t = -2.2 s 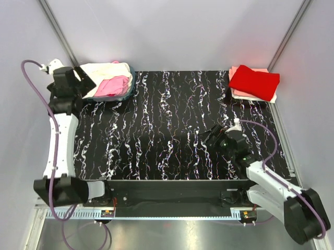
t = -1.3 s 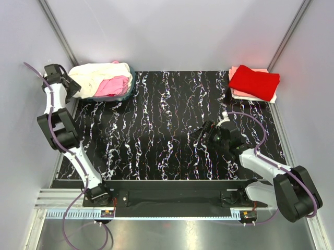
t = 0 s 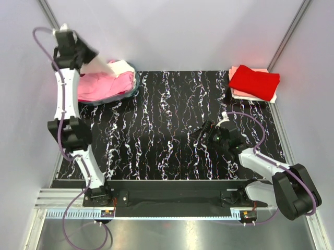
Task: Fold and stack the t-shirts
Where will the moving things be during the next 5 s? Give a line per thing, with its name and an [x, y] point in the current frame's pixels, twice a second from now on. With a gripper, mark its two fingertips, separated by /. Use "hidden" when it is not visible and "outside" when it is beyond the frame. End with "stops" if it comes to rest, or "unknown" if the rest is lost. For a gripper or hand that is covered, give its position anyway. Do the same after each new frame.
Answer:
cream t-shirt: [109, 68] [113, 88] [122, 143] [122, 143] [122, 145] [156, 122] [211, 85] [204, 144] [206, 149] [206, 154] [206, 154]
crumpled pink t-shirt: [104, 85] [101, 94] [110, 94] [110, 94] [110, 94] [111, 94] [111, 94] [120, 82] [115, 81] [104, 80] [95, 79]
teal plastic basket: [109, 86] [112, 95] [116, 102] [116, 102] [116, 102] [116, 102] [116, 102] [125, 89] [121, 88] [112, 86] [103, 84]
crumpled dark red t-shirt: hidden hidden [115, 91] [115, 91] [115, 91] [115, 91] [116, 92] [126, 81] [120, 80] [108, 79] [96, 78]
robot's left gripper: [97, 52]/[97, 52] [81, 65]/[82, 64] [105, 106]/[106, 105] [101, 112]/[109, 105] [101, 122]/[109, 115] [100, 121]/[108, 113] [108, 123]/[112, 119] [115, 106]/[116, 105] [136, 102]/[136, 101] [108, 106]/[108, 104] [113, 97]/[113, 95]
robot's right gripper: [190, 135]/[201, 141] [193, 134]/[203, 140] [162, 122]/[173, 123] [135, 138]/[149, 137] [135, 131]/[137, 131] [139, 103]/[140, 103] [194, 92]/[195, 92] [208, 120]/[208, 120] [206, 132]/[206, 132] [213, 136]/[213, 136] [213, 137]/[213, 137]

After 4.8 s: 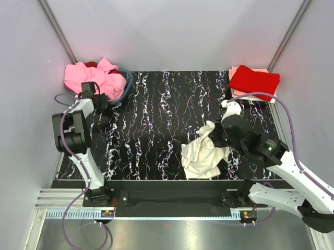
cream t-shirt: [206, 154] [206, 154] [207, 148] [208, 140] [209, 141] [209, 143] [210, 143] [210, 143] [210, 143] [208, 141] [200, 139]
robot's left gripper: [108, 102]/[108, 100] [119, 94]/[118, 89] [109, 92]/[112, 79] [136, 116]/[149, 110] [178, 135]/[191, 138] [176, 132]/[188, 131] [183, 137]/[193, 135] [182, 138]/[191, 134] [188, 137]/[194, 134] [188, 132]/[188, 132] [156, 100]/[156, 100]
robot's right gripper: [211, 135]/[211, 135] [213, 138]/[213, 138] [212, 125]/[212, 125] [217, 148]/[235, 154] [221, 134]/[237, 145] [223, 137]/[238, 148] [219, 143]/[234, 153] [218, 144]/[233, 155] [216, 146]/[232, 157] [217, 145]/[233, 155] [218, 130]/[235, 140]

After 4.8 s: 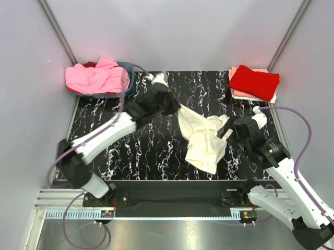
cream t-shirt: [206, 138] [191, 141] [178, 143] [178, 142] [178, 142] [178, 142] [179, 142] [180, 141] [170, 125] [165, 131] [165, 143]
robot's left gripper: [179, 106]/[179, 106] [124, 131]/[125, 131] [116, 143]/[117, 143] [113, 148]/[122, 143] [116, 156]/[127, 150] [123, 167]/[132, 162] [130, 165]/[136, 163] [134, 159]/[134, 159] [106, 95]/[106, 95] [43, 99]/[43, 99] [44, 63]/[45, 63]
robot's right gripper: [219, 131]/[236, 141] [212, 130]/[228, 139] [208, 132]/[219, 139] [218, 136]/[225, 144] [217, 135]/[217, 136] [217, 135]/[217, 135] [217, 135]/[217, 135] [217, 135]/[217, 135] [241, 94]/[241, 94] [286, 100]/[286, 100] [287, 80]/[287, 80]

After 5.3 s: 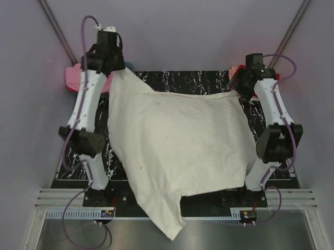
cream t-shirt: [175, 143] [182, 118] [183, 117] [183, 117] [181, 118] [174, 131] stops
robot's left gripper: [114, 66]/[120, 66] [114, 95]/[132, 92] [142, 133]/[159, 133] [153, 159]/[170, 159] [156, 162]/[156, 162] [125, 171]/[135, 171] [125, 128]/[140, 124] [134, 97]/[141, 93] [138, 100]/[144, 97] [141, 101]/[145, 99] [143, 98]/[143, 98]
robot's right gripper: [229, 89]/[240, 97] [227, 94]/[242, 104] [217, 108]/[230, 117] [229, 118]/[243, 127] [229, 122]/[243, 132] [231, 126]/[243, 138] [205, 137]/[216, 145] [200, 136]/[211, 143] [199, 135]/[209, 142] stops

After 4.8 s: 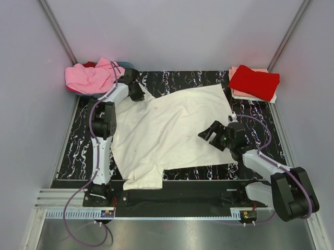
robot's left gripper: [143, 99]/[143, 99] [145, 86]/[145, 85] [160, 88]/[172, 83] [143, 95]/[156, 91] [129, 166]/[145, 165] [121, 181]/[138, 177] [121, 187]/[138, 183] [129, 185]/[137, 184] [135, 183]/[135, 183] [132, 177]/[134, 177] [130, 184]/[134, 183]
robot's right gripper: [199, 135]/[209, 142] [200, 134]/[210, 141] [200, 134]/[209, 141] [200, 134]/[209, 141] [200, 133]/[210, 141] [201, 134]/[210, 141] [201, 134]/[210, 141] [201, 134]/[210, 141] [201, 134]/[210, 141] [212, 131]/[223, 142] [216, 141]/[228, 153]

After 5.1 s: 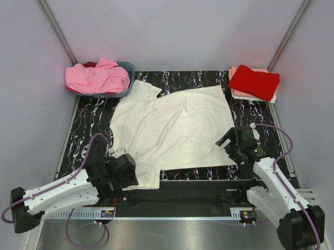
robot's left gripper: [127, 186]/[137, 183] [124, 192]/[139, 191] [137, 179]/[152, 179] [150, 177]/[165, 180] [153, 184]/[164, 187] [156, 187]/[156, 187] [151, 180]/[151, 180] [148, 178]/[148, 178] [145, 178]/[145, 178] [151, 168]/[151, 168] [145, 141]/[146, 141]
robot's right gripper: [217, 143]/[229, 155] [216, 142]/[228, 154] [214, 142]/[226, 154] [213, 142]/[225, 153] [212, 141]/[224, 153] [222, 143]/[234, 156] [235, 151]/[243, 167] [238, 157]/[239, 160] [238, 156]/[238, 156] [242, 151]/[242, 151] [240, 137]/[240, 137]

